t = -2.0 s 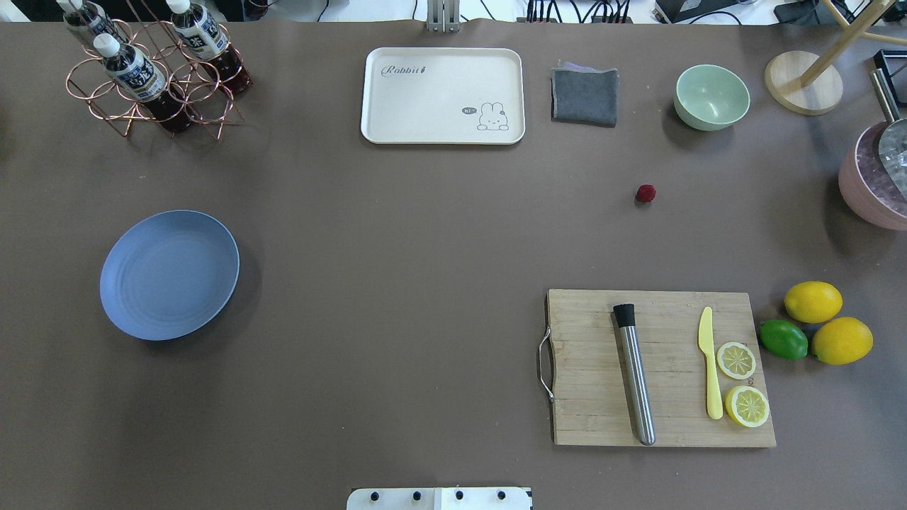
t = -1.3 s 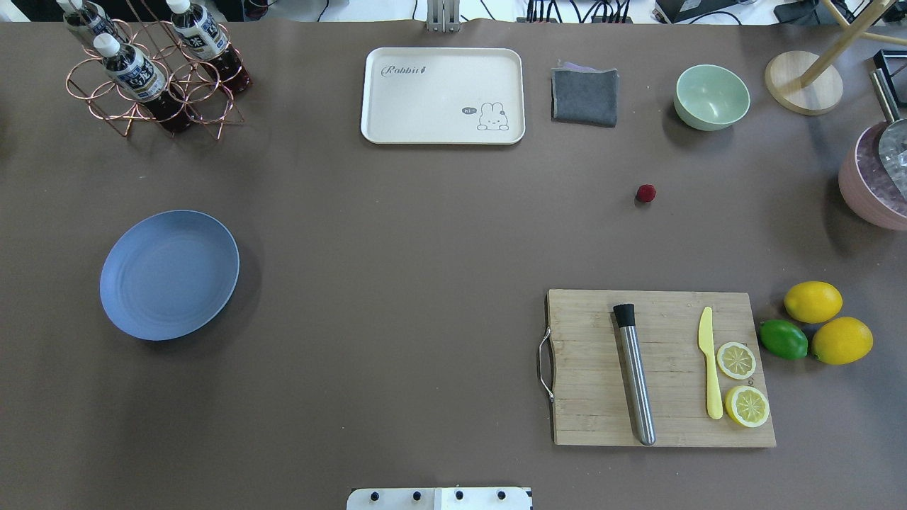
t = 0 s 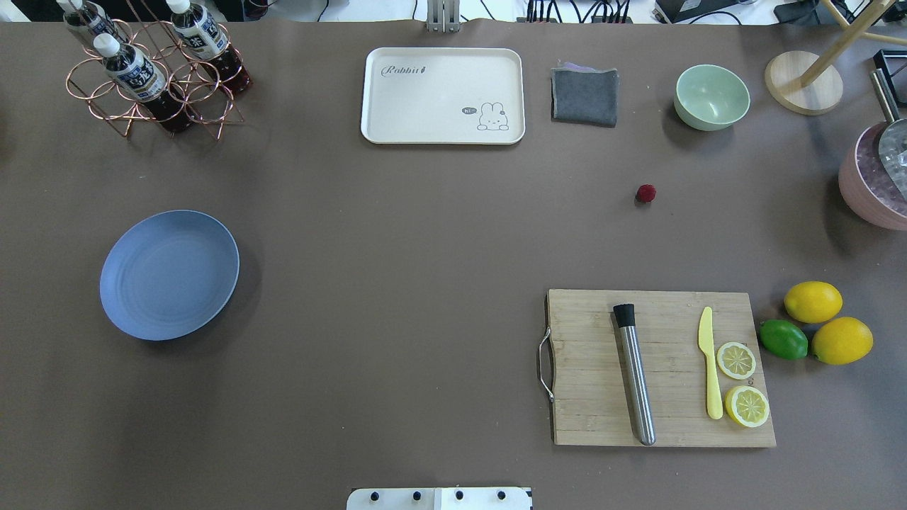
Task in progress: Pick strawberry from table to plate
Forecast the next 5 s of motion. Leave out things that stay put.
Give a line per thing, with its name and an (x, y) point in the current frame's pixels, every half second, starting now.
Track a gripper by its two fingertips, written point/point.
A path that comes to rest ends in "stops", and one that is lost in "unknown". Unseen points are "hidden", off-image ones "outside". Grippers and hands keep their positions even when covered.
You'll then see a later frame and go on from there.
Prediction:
robot's left gripper: outside outside outside outside outside outside outside outside outside outside/(0, 224) (51, 232)/(90, 240)

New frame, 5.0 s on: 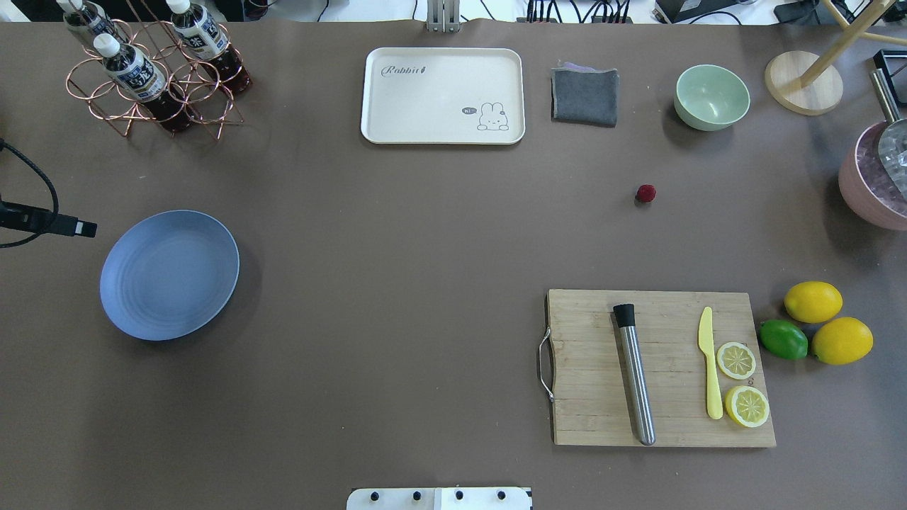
blue plate: (170, 275) (170, 275) (184, 256) (207, 225) (231, 193) (316, 213) (416, 245) (458, 263) (455, 269) stops
robot's left gripper: (54, 234)/(92, 242) (88, 254)/(126, 265) (104, 266)/(128, 273) (119, 273)/(120, 274) (153, 202)/(154, 202) (266, 184)/(268, 184) (378, 248)/(380, 248) (389, 265)/(391, 265) (389, 269)/(391, 269) (350, 264)/(386, 262) (322, 232)/(370, 227)
robot's right gripper: outside outside outside outside outside (821, 147)/(873, 161) (737, 144)/(789, 155) (689, 147)/(740, 159) (681, 150)/(731, 161) (683, 152)/(733, 164) (663, 170)/(713, 181)

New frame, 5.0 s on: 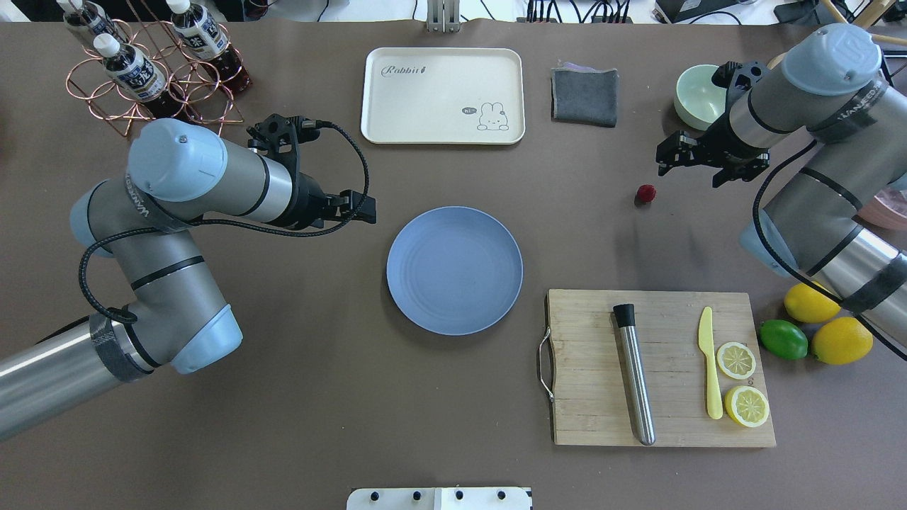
red strawberry: (646, 194) (646, 194) (646, 194) (646, 194) (644, 188) (618, 165) (536, 206) hidden hidden hidden hidden
robot's left gripper: (321, 230)/(369, 226) (294, 205)/(342, 208) (280, 188)/(329, 194) (264, 170)/(313, 179) (253, 158)/(303, 165) (214, 120)/(264, 128) (114, 104)/(165, 118) (2, 128)/(51, 141) outside/(28, 148) outside/(24, 149) outside/(20, 147)
robot's right gripper: (661, 172)/(711, 182) (641, 179)/(690, 187) (636, 184)/(679, 190) (632, 189)/(670, 194) (638, 184)/(654, 186) (609, 161)/(625, 165) (524, 203)/(542, 206) (463, 242)/(481, 244) (446, 251)/(463, 252) (441, 264)/(458, 265) (439, 267)/(459, 268)

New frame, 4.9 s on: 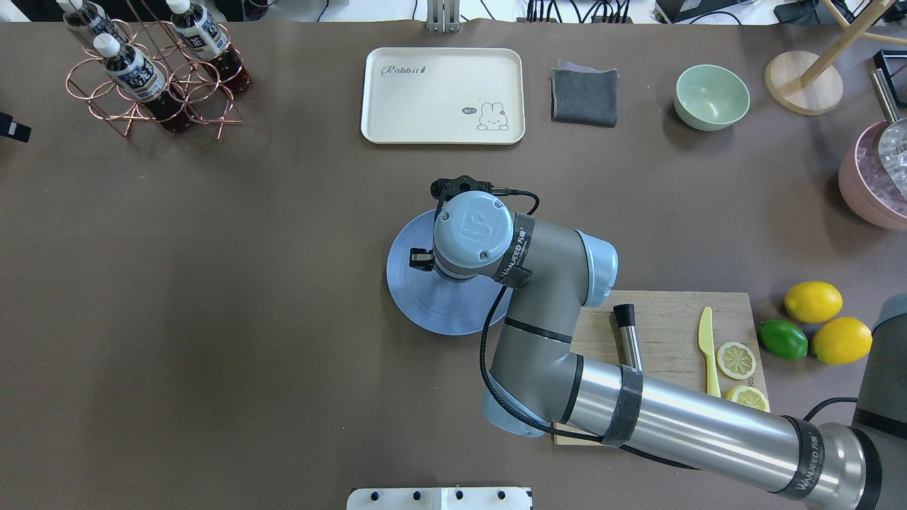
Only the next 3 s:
robot's left gripper: outside/(21, 147) outside/(18, 146) outside outside outside outside outside
robot's right gripper: (441, 268)/(459, 269) (425, 247)/(478, 252) (539, 192)/(602, 199) (765, 163)/(830, 163) outside outside outside

